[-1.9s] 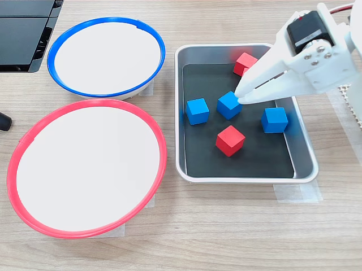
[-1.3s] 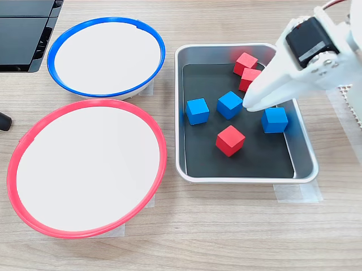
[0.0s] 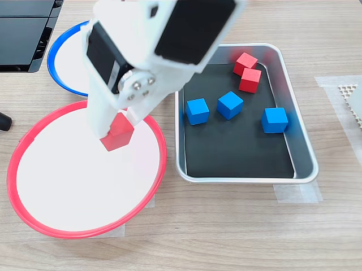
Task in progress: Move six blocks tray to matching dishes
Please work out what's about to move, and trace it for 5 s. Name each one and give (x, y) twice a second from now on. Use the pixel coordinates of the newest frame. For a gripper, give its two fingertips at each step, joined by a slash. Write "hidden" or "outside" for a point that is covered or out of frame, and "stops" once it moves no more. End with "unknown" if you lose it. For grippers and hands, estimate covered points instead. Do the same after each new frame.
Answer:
red cube: (117, 132) (83, 186) (89, 177) stops
blue cube: (230, 105) (230, 105) (230, 105) (223, 101) (176, 86) (130, 71) (102, 62) stops
blue cube: (197, 111) (197, 111) (197, 111) (197, 111) (197, 111) (197, 111) (197, 111) (204, 98) (174, 67) (115, 58) (119, 72)
white robot gripper: (101, 135)/(131, 123) (124, 137)/(144, 127) (218, 102)/(232, 88) (220, 107)/(233, 93) (213, 94)/(223, 81) (206, 80)/(213, 70) (203, 91)/(202, 75) (211, 106)/(200, 83) (174, 75)/(173, 56) (124, 51)/(132, 38) (213, 67)/(213, 56)

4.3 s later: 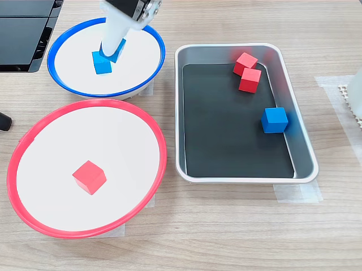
blue cube: (113, 49) (119, 72) stops
blue cube: (274, 120) (274, 120) (274, 120) (274, 120) (248, 104) (146, 53) (129, 64) (113, 74) (107, 78) stops
white robot gripper: (107, 54)/(117, 40) (149, 46)/(154, 36) (278, 96)/(273, 81) (281, 123)/(275, 100) (244, 114)/(246, 96) (149, 56)/(161, 43) (194, 58)/(203, 48) (238, 60)/(245, 53) (257, 54)/(265, 53) (251, 57)/(269, 61) (242, 69)/(267, 72)

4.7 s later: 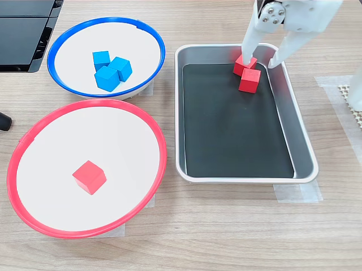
red cube: (89, 177) (89, 177) (89, 177) (89, 177) (89, 177) (92, 174) (99, 166) (103, 161) stops
red cube: (250, 80) (250, 84) (231, 91) (181, 101) (132, 112) (99, 130) (89, 161) (84, 179) stops
red cube: (245, 65) (245, 65) (244, 66) (244, 66) (244, 66) (244, 66) (244, 66) (244, 66) (244, 66) (181, 89) (102, 117)
white robot gripper: (246, 63)/(270, 67) (240, 74)/(265, 75) (216, 86)/(244, 86) (166, 101)/(196, 99) (116, 115)/(149, 113) (120, 107)/(149, 105) (207, 65)/(219, 66) (254, 47)/(259, 46) (241, 66)/(251, 55) (173, 92)/(192, 86) (92, 120)/(119, 123)

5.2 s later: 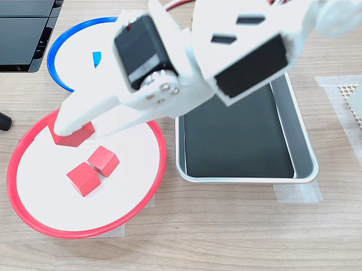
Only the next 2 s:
red cube: (71, 129) (64, 174) (62, 183) stops
white robot gripper: (59, 132)/(90, 137) (119, 47)/(131, 58) (186, 63)/(193, 73) (242, 97)/(245, 103) (242, 97)/(245, 103)

